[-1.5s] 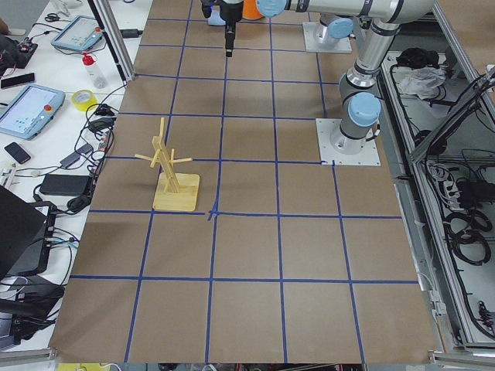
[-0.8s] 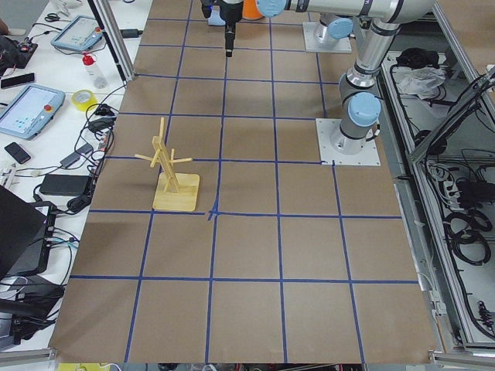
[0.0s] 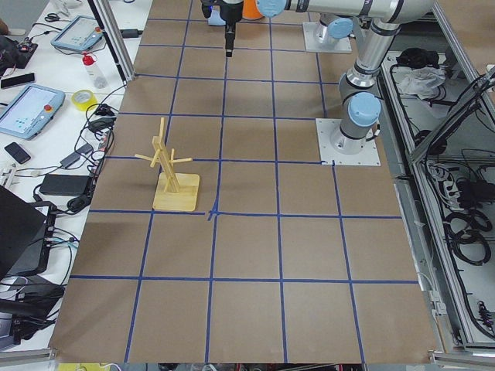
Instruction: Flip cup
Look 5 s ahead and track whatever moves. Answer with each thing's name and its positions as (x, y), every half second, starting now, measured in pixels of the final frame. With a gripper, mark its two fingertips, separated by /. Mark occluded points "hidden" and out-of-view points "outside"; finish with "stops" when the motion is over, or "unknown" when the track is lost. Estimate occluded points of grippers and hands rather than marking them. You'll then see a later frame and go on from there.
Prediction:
robot's right gripper: outside outside outside (208, 6)/outside (209, 16)/(210, 7) (211, 20)/(212, 11) (212, 23)/(213, 14) (213, 26)/(214, 17) (214, 28)/(215, 20) (215, 28)/(215, 23) (216, 27)/(216, 24)

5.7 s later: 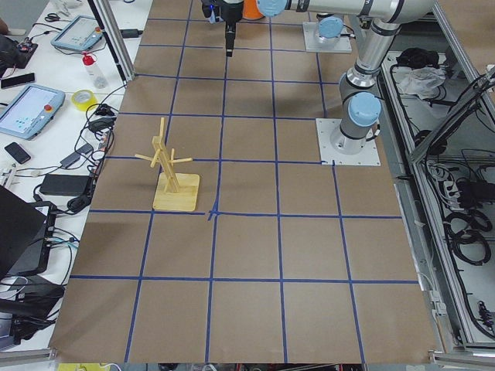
light blue cup: (215, 13) (215, 28) (215, 44) (215, 59) (217, 67) (219, 76) (221, 81) stops
robot's left gripper: (229, 57)/(230, 42) (229, 57)/(230, 42) (229, 57)/(230, 42) (229, 58)/(230, 43) (229, 57)/(230, 43) (229, 57)/(230, 42) (229, 58)/(230, 43) (230, 59)/(231, 44) (229, 61)/(230, 46) (226, 64)/(227, 48) (223, 80)/(224, 60)
robot's right gripper: (217, 23)/(216, 21) (217, 37)/(213, 34) (217, 49)/(213, 48) (219, 66)/(214, 65) (224, 76)/(219, 76) (225, 86)/(220, 85) (224, 88)/(218, 87) (224, 88)/(219, 87) (227, 89)/(218, 88) (231, 90)/(216, 87) (230, 87)/(214, 84)

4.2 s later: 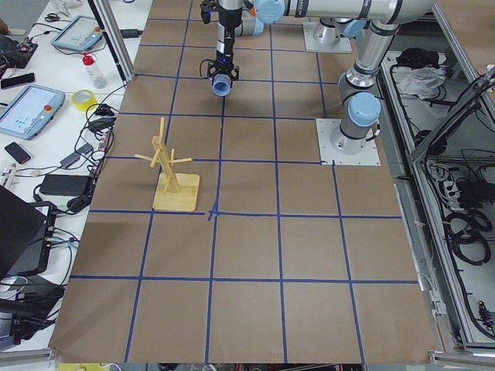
light blue cup: (222, 84) (222, 84) (222, 84) (222, 84) hidden hidden hidden hidden hidden (185, 88) (176, 116)
robot's left gripper: (228, 62)/(229, 46) (224, 67)/(225, 50) (223, 87)/(224, 67) (217, 90)/(218, 69) (213, 92)/(213, 72) (216, 92)/(215, 73) (220, 89)/(220, 71) (220, 81)/(220, 73) (203, 73)/(203, 72) (184, 87)/(184, 86) (180, 109)/(181, 109)
robot's right gripper: (229, 89)/(217, 88) (231, 89)/(215, 87) (229, 84)/(212, 81) (228, 63)/(211, 58) (232, 31)/(216, 26) (240, 12)/(225, 8) (246, 3)/outside outside outside outside outside

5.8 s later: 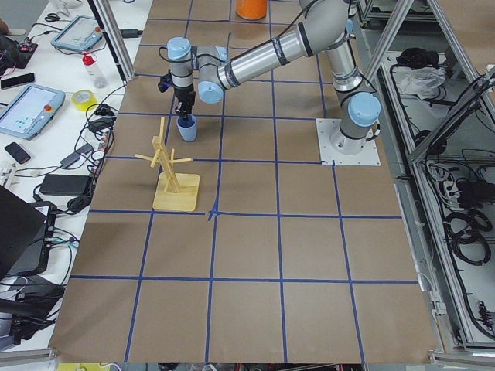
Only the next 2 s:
robot's left gripper: (187, 121)/(189, 117) (184, 112)/(192, 100) (197, 77)/(206, 63) (220, 60)/(225, 45) (227, 63)/(230, 48)

